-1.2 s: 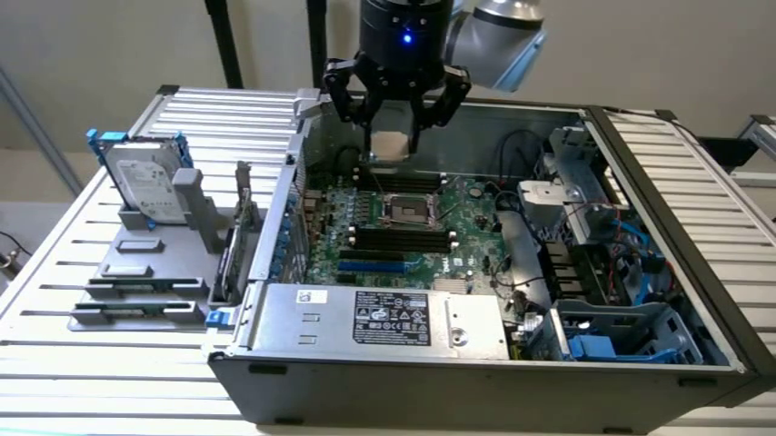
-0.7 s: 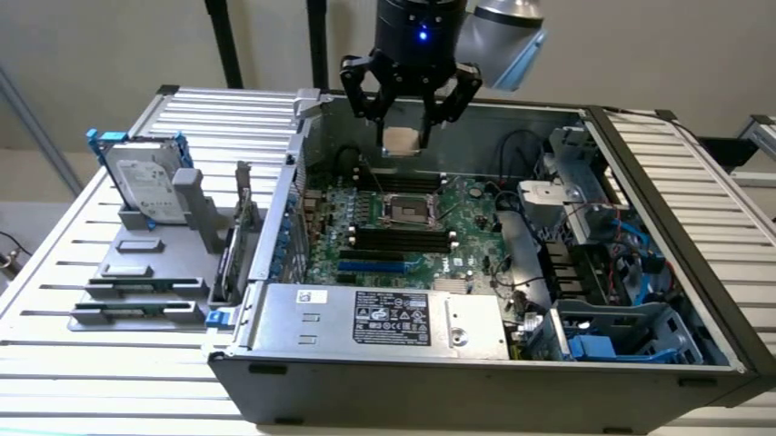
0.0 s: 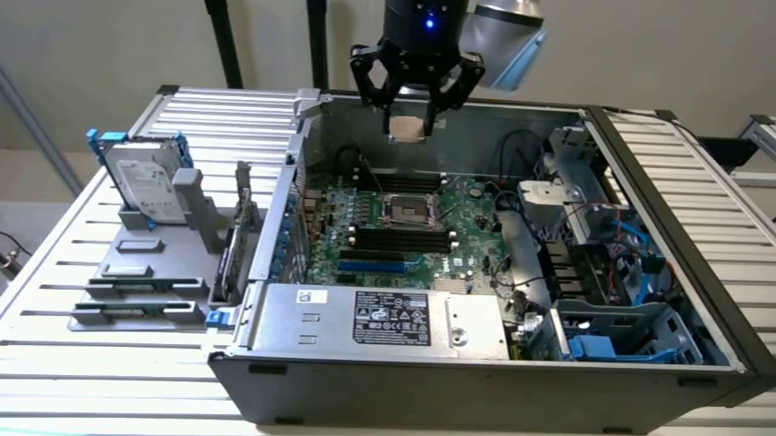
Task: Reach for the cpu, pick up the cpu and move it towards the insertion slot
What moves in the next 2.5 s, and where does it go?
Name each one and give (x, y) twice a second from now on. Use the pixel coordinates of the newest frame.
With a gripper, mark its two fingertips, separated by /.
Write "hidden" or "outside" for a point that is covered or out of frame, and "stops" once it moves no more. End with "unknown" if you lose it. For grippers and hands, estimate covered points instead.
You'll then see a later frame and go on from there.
square cpu chip: (406, 128) (411, 125) (418, 122) (422, 121) stops
gripper: (424, 130)/(388, 128) (429, 124)/(393, 123) (435, 123)/(399, 122) (438, 122)/(403, 120) stops

